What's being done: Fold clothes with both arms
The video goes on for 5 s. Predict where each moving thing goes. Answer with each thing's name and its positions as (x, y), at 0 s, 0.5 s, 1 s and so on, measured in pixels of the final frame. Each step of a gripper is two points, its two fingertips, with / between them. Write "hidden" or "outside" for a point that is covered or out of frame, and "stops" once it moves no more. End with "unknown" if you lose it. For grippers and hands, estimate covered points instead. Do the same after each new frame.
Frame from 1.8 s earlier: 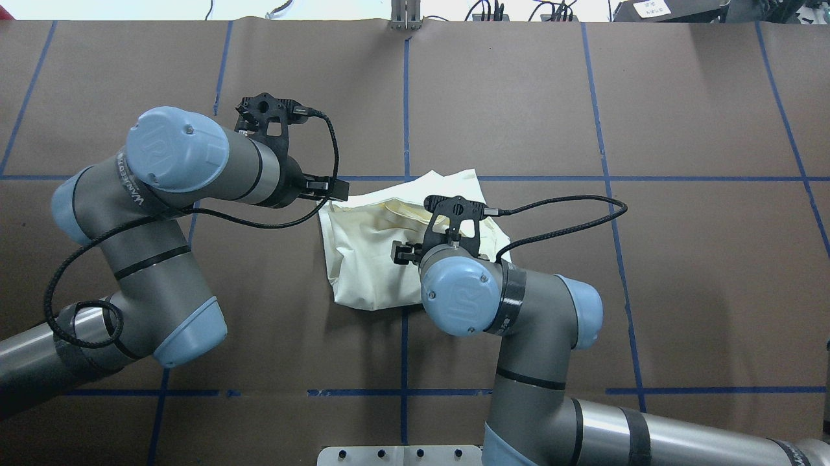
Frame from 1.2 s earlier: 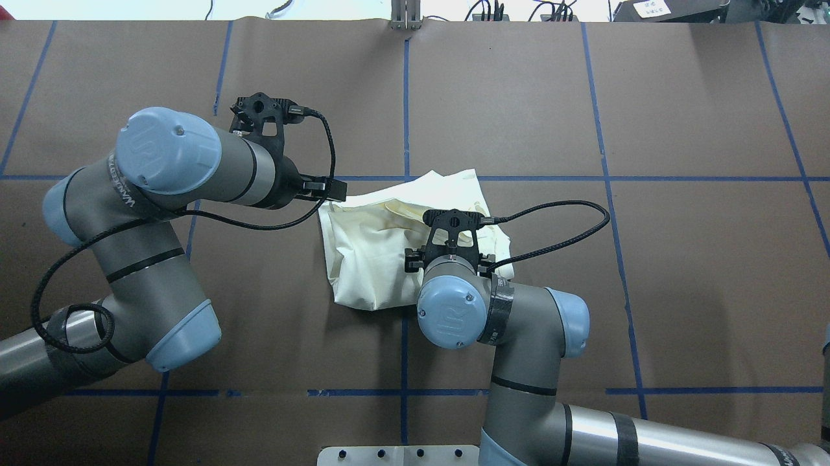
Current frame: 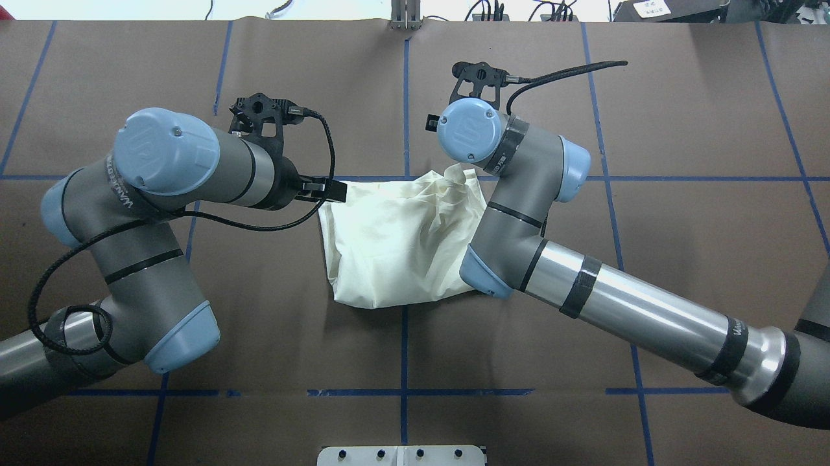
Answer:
cream white shirt: (410, 239) (410, 239) (410, 239) (416, 235) (423, 229) stops
robot's left gripper: (289, 191)/(339, 196) (289, 191)/(339, 196) (289, 192)/(339, 196) (290, 192)/(339, 197) (290, 193)/(339, 198) (313, 209)/(358, 216) (344, 239)/(386, 242) (359, 274)/(401, 272) (352, 278)/(393, 277) (348, 280)/(389, 279) (349, 266)/(391, 265)
robot's right gripper: (445, 127)/(489, 137) (431, 149)/(477, 159) (433, 181)/(467, 189) (461, 180)/(463, 180) (468, 170)/(477, 173) (461, 129)/(503, 138) (473, 116)/(521, 126) (475, 116)/(523, 126) (478, 118)/(526, 128) stops

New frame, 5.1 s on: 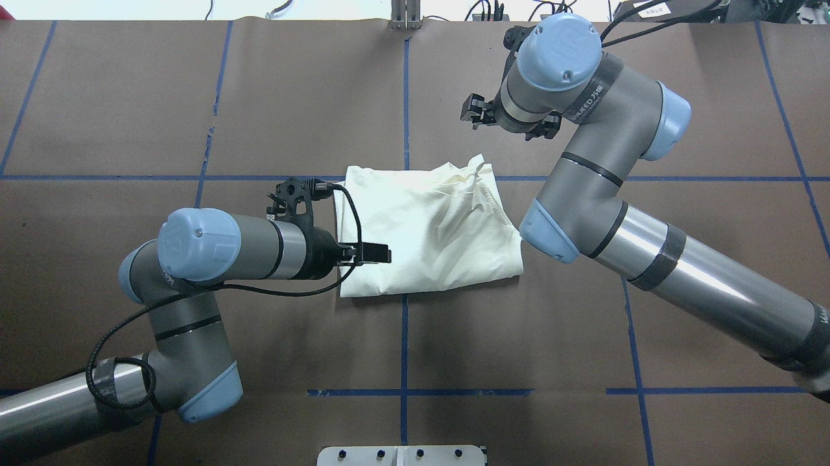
robot's left gripper: (346, 256)/(387, 254) (311, 206)/(353, 208) (307, 197)/(349, 199) (306, 196)/(348, 198) (300, 199)/(344, 201) (234, 154)/(284, 170) (76, 92)/(127, 124) outside outside outside outside
robot's right gripper: (476, 127)/(524, 137) (454, 176)/(502, 183) (468, 188)/(515, 187) (493, 172)/(538, 168) (520, 141)/(567, 139) (612, 116)/(663, 113) (801, 122)/outside outside outside outside outside

